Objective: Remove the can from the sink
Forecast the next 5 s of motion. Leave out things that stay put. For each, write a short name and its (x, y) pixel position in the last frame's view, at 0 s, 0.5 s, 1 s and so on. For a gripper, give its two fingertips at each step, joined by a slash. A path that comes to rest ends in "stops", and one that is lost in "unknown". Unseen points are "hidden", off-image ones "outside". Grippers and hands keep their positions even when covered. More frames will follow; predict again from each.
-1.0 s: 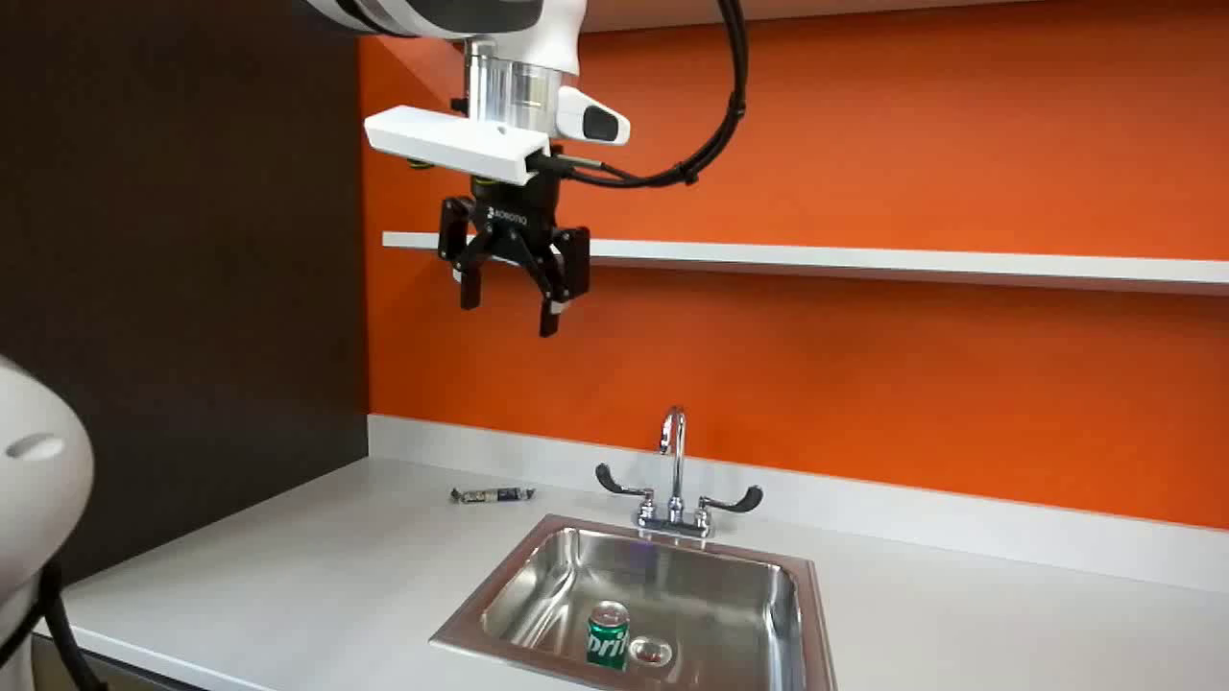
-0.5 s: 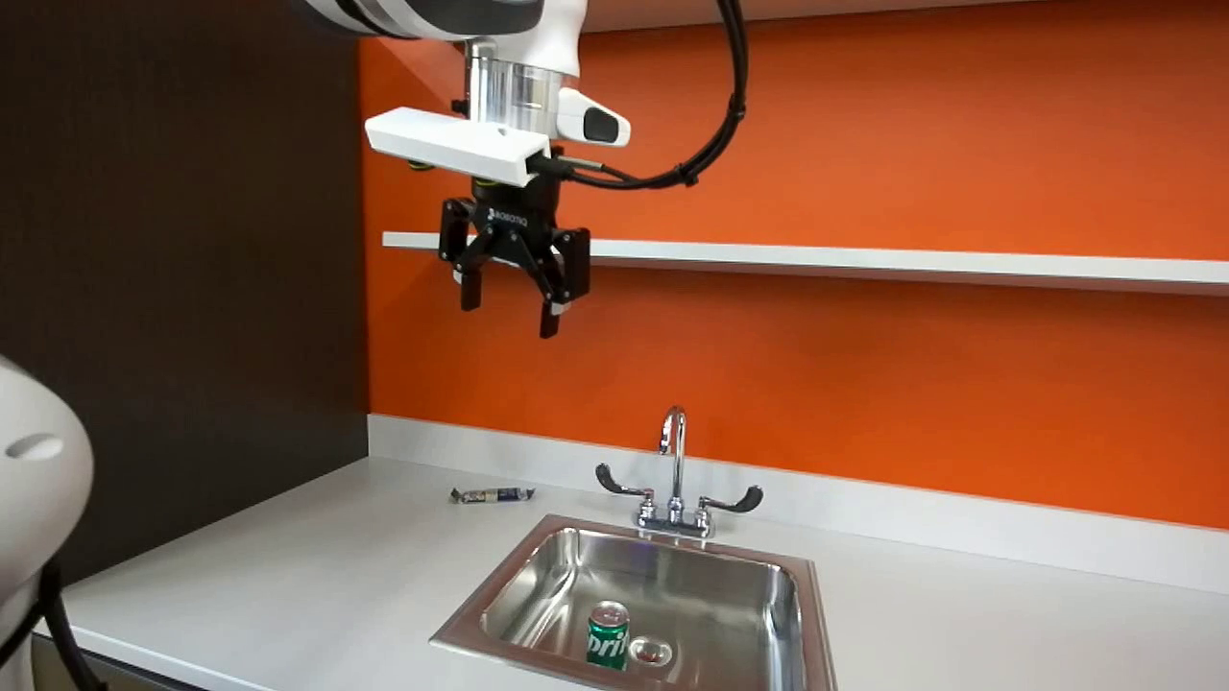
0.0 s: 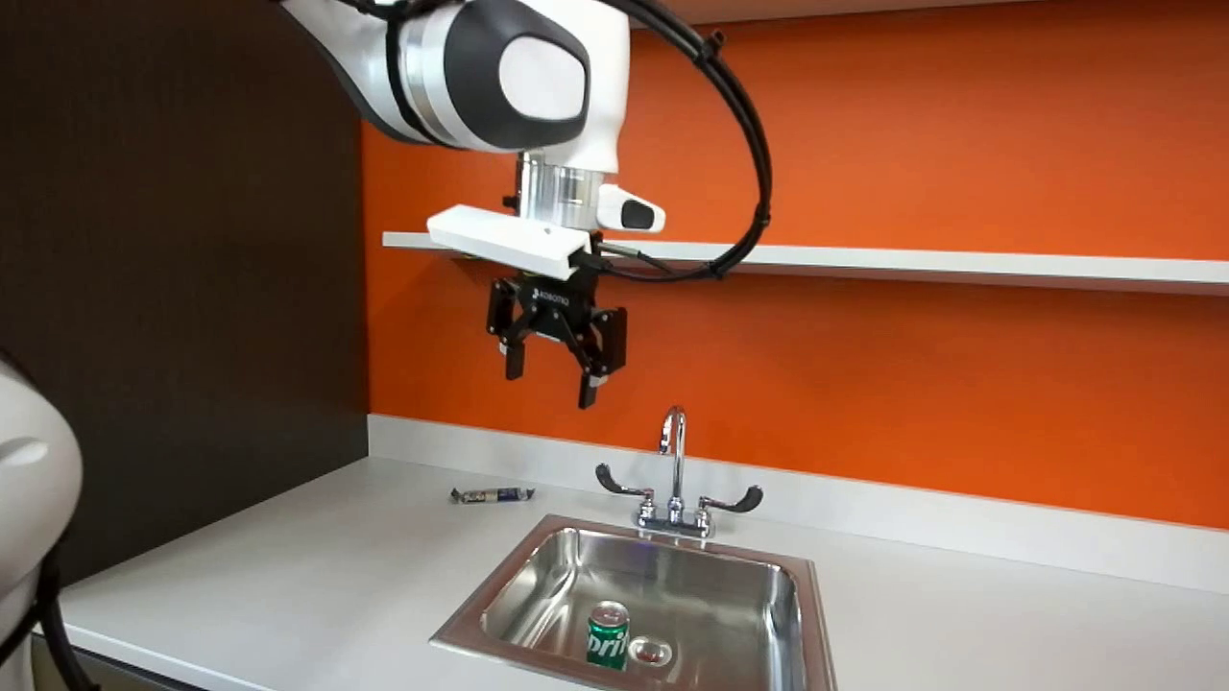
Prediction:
gripper: (586, 402)/(517, 378) (623, 487)/(557, 463) (637, 541)/(577, 514) (636, 569)/(580, 542) (643, 599)/(587, 573) (638, 609)/(583, 586) (636, 620)/(581, 599) (637, 631)/(582, 610) (639, 636)/(583, 617) (638, 641)/(582, 623) (629, 644)/(592, 632)

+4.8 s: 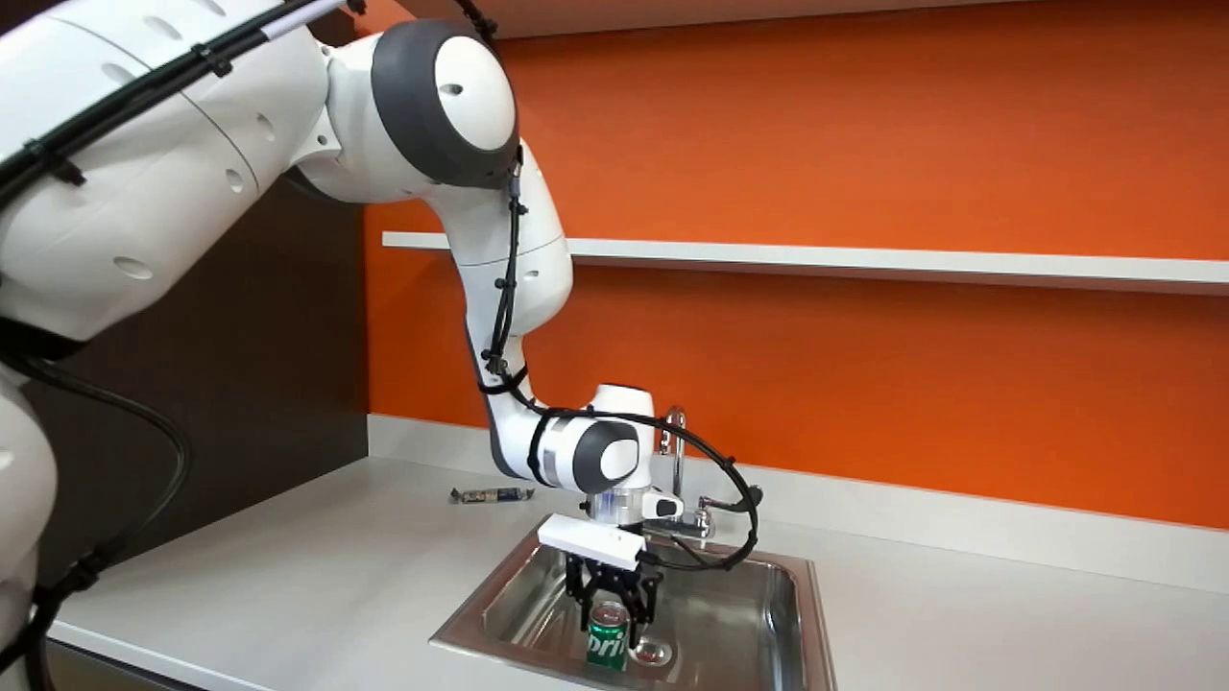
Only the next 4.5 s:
green Sprite can: (607, 637) (610, 635) (599, 603) (557, 569) (515, 536) (463, 533) (440, 542) (424, 562) (420, 573) (419, 582)
gripper: (635, 644)/(586, 629) (630, 640)/(593, 629) (619, 601)/(583, 591) (586, 555)/(548, 545) (539, 530)/(499, 522) (487, 524)/(445, 518) (465, 530)/(421, 527) (449, 548)/(404, 546) (442, 565)/(396, 564) (445, 568)/(397, 567)

